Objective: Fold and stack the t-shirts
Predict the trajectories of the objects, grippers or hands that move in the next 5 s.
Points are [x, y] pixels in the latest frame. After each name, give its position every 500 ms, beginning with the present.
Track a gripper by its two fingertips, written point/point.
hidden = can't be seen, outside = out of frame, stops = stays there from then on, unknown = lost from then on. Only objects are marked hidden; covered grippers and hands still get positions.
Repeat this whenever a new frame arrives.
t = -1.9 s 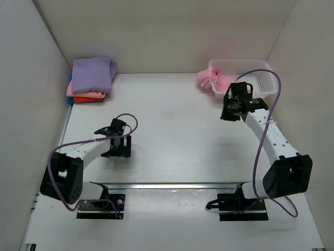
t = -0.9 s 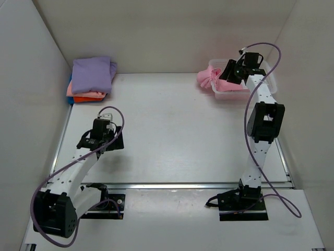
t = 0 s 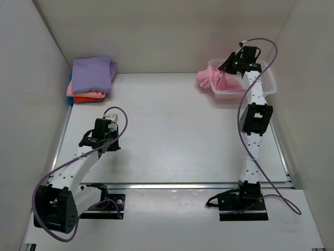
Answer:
pink t-shirt: [218, 79] [215, 87] [205, 120] [192, 144] stops
robot's left gripper: [118, 146]/[118, 146] [116, 141]/[120, 141] [109, 139]/[116, 138] [112, 137]/[121, 136] [159, 116]/[167, 115] [164, 124]/[171, 121] [165, 129]/[172, 125] [165, 129]/[171, 125] [171, 128]/[178, 124] [174, 129]/[182, 122] [177, 123]/[177, 123]
robot's right gripper: [219, 68]/[220, 68] [210, 32]/[213, 32] [197, 55]/[199, 55] [160, 86]/[174, 82] [210, 102]/[218, 102] [202, 123]/[208, 124] [190, 129]/[201, 128] [197, 126]/[198, 126] [193, 123]/[194, 122] [189, 125]/[191, 124] [189, 127]/[191, 127]

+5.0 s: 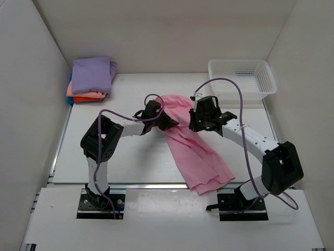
pink t-shirt: [190, 145] [184, 139] [173, 141] [172, 141] [179, 129] [157, 102] [144, 124] [148, 76] [157, 95] [176, 136] [176, 137]
robot's left gripper: [177, 123]/[177, 123] [141, 105]/[141, 105] [128, 123]/[128, 123] [129, 123]/[129, 123] [126, 104]/[126, 104] [101, 60]/[101, 60] [93, 56]/[93, 56] [110, 55]/[110, 55] [112, 100]/[114, 99] [126, 141]/[130, 135] [134, 133]/[140, 128]
robot's right gripper: [189, 127]/[191, 127] [200, 130]/[207, 130] [208, 151]/[215, 151] [213, 166]/[223, 167] [216, 135]/[218, 135] [229, 96]/[231, 96] [219, 84]/[221, 84] [201, 60]/[203, 59] [202, 110]/[203, 109] [214, 136]/[223, 137] [214, 141]/[221, 143]

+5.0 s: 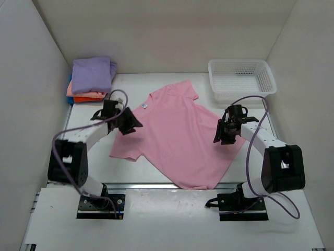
pink t-shirt: [176, 137] [175, 137] [173, 137] [164, 137] [159, 137] [159, 136] [159, 136] [158, 135] [162, 127] [163, 124] [163, 124]
robot's left gripper: [136, 130]/[142, 125] [157, 119]/[163, 116] [143, 110]/[151, 108] [129, 120]/[137, 118] [121, 123]/[129, 120] [119, 114]/[128, 111] [128, 121]/[137, 119] [127, 125]/[135, 122] [127, 120]/[136, 117] [119, 123]/[130, 120] [109, 155]/[122, 152]
robot's right gripper: [215, 141]/[221, 143] [214, 140]/[222, 142] [213, 138]/[222, 140] [210, 134]/[219, 135] [206, 118]/[215, 118] [207, 121]/[217, 121] [206, 157]/[212, 158] [205, 152]/[208, 153] [212, 139]/[214, 140] [214, 128]/[222, 128] [218, 145]/[227, 147]

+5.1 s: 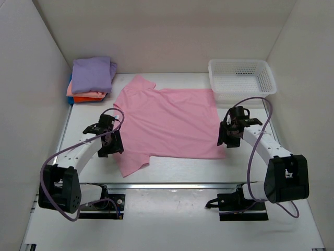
pink t-shirt: [163, 124] [163, 124] [163, 124] [163, 128] [163, 132] [163, 127] [162, 124] [162, 120] [162, 121] [162, 129] [162, 142]
robot's left gripper: [108, 156]/[121, 152] [114, 166]/[125, 160] [122, 157]/[122, 157] [123, 163]/[123, 163] [121, 166]/[121, 166] [119, 140]/[119, 140] [119, 133]/[120, 133] [119, 128]/[123, 124] [127, 137]/[131, 135] [127, 152]/[130, 151] [122, 157]/[124, 156]
robot's right gripper: [219, 144]/[228, 146] [219, 142]/[228, 145] [221, 153]/[231, 157] [220, 158]/[222, 159] [223, 160]/[225, 160] [223, 143]/[225, 144] [220, 132]/[221, 132] [221, 119]/[222, 119] [206, 137]/[208, 137] [206, 147]/[207, 147] [212, 160]/[214, 161]

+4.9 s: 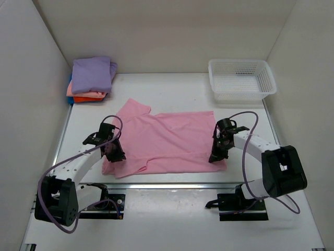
pink t-shirt: [162, 142] [162, 142] [162, 142] [162, 142] [162, 142] [162, 142] [162, 143] [163, 148] [163, 153] stops
robot's left gripper: [122, 159]/[125, 158] [123, 124]/[129, 121] [118, 107]/[128, 103] [127, 107]/[127, 107] [128, 109]/[128, 109] [129, 110]/[129, 110] [124, 111]/[124, 111] [118, 131]/[118, 131] [114, 144]/[114, 144] [114, 151]/[114, 151] [115, 150]/[116, 149]
robot's right gripper: [209, 160]/[211, 161] [214, 135]/[219, 137] [208, 129]/[215, 131] [210, 123]/[218, 126] [211, 113]/[219, 117] [212, 112]/[214, 113] [212, 111]/[214, 112] [218, 126]/[219, 126] [219, 139]/[221, 139] [221, 142]/[222, 143] [222, 140]/[224, 141]

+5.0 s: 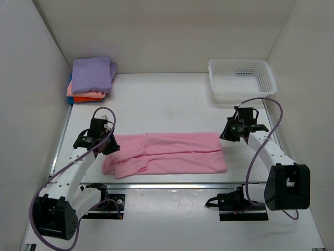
pink t-shirt: [163, 154] [166, 150] [173, 128] [170, 129] [166, 127] [165, 127] [165, 127] [165, 127] [166, 137] [167, 121] [168, 115]
robot's left gripper: [119, 149]/[119, 149] [129, 146]/[129, 146] [154, 99]/[154, 99] [161, 97]/[161, 97] [157, 92]/[157, 92] [147, 111]/[157, 108] [139, 166]/[149, 162] [150, 167]/[150, 167] [142, 179]/[142, 179] [147, 131]/[147, 131] [142, 111]/[146, 108]
robot's right gripper: [220, 137]/[221, 137] [210, 137]/[211, 137] [204, 145]/[205, 146] [181, 154]/[182, 155] [186, 154]/[187, 154] [195, 137]/[203, 140] [191, 163]/[198, 165] [187, 168]/[188, 168] [186, 186]/[187, 186] [184, 139]/[185, 139] [185, 109]/[192, 111]

